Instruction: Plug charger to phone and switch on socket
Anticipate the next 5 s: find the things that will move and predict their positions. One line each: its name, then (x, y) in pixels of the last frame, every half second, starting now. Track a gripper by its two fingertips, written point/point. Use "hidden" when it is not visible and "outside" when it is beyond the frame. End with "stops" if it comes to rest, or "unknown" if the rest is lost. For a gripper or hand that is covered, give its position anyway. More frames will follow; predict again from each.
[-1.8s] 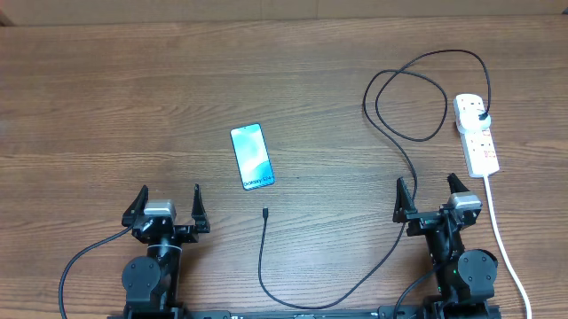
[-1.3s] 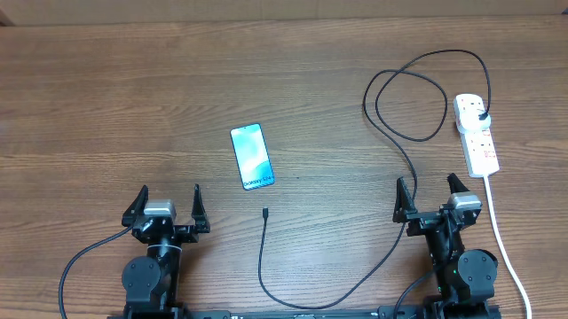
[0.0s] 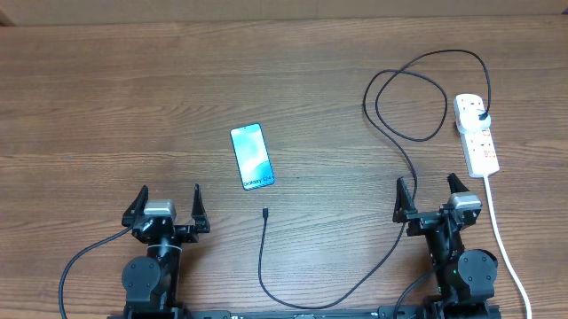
robot's left gripper: (149, 187)/(197, 186) (149, 187)/(197, 186) (149, 187)/(197, 186) (149, 187)/(197, 186) (149, 187)/(197, 186) (149, 187)/(197, 186) (149, 187)/(197, 186) (149, 187)/(197, 186) (157, 192)/(204, 194) (157, 186)/(207, 187) (184, 128)/(230, 125)

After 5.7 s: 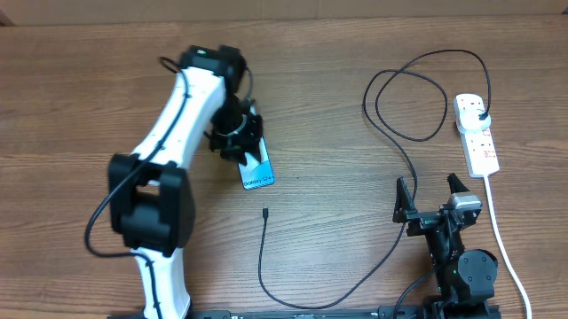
robot's left gripper: (248, 165)/(266, 162) (235, 174)/(275, 170) (234, 158)/(273, 154) (232, 164)/(270, 156) (232, 167)/(270, 160) (231, 168)/(269, 160) (231, 164)/(268, 157) stops

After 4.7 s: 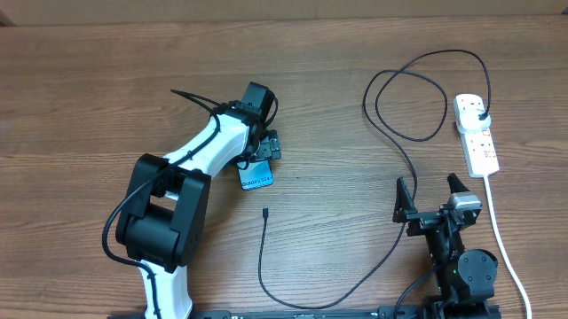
blue-screen smartphone: (251, 157) (251, 157) (259, 156) (278, 156) (296, 161) (296, 161) (296, 161) (292, 160) stops
robot's left gripper: (232, 164)/(270, 158) (233, 163)/(270, 157) (233, 164)/(271, 158) (267, 162)/(301, 150) (266, 182)/(301, 168) (258, 175)/(297, 170) (272, 172)/(311, 173) (270, 174)/(305, 176) (272, 161)/(309, 164) (275, 161)/(304, 163) (271, 166)/(309, 168)

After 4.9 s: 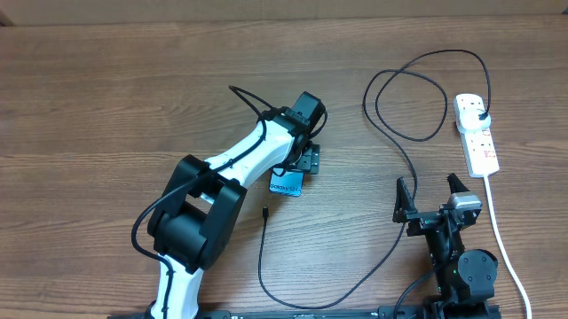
blue-screen smartphone: (291, 163) (291, 164) (291, 164) (286, 164) (275, 164) (274, 164) (273, 164) (272, 164) (272, 164) (272, 164) (272, 172)
robot's left gripper: (271, 166)/(307, 169) (270, 166)/(309, 169) (271, 165)/(309, 168) (269, 167)/(304, 169) (252, 173)/(289, 167) (252, 172)/(290, 168) (253, 171)/(290, 168) (253, 171)/(289, 168) (256, 170)/(287, 168) (257, 170)/(286, 168) (259, 177)/(288, 176)

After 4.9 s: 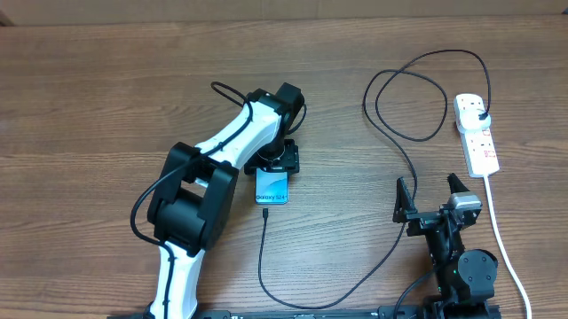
blue-screen smartphone: (272, 171) (271, 175) (275, 166) (299, 162) (315, 162) (312, 164) (309, 166) (309, 166) (308, 166) (302, 166) (296, 166)
robot's left gripper: (259, 176)/(288, 175) (257, 179)/(286, 179) (261, 171)/(290, 167) (300, 167)/(320, 158) (309, 171)/(324, 156) (305, 172)/(321, 162) (302, 173)/(319, 164) (302, 172)/(319, 164) (301, 172)/(319, 164) (296, 172)/(315, 166) (286, 171)/(309, 167)
robot's right gripper: (402, 181)/(449, 176) (402, 181)/(449, 176) (402, 181)/(449, 176) (402, 181)/(449, 176) (402, 181)/(449, 176) (402, 181)/(449, 176) (405, 178)/(453, 173) (375, 197)/(414, 176) (385, 171)/(427, 156) (352, 160)/(379, 153) (340, 166)/(364, 170)

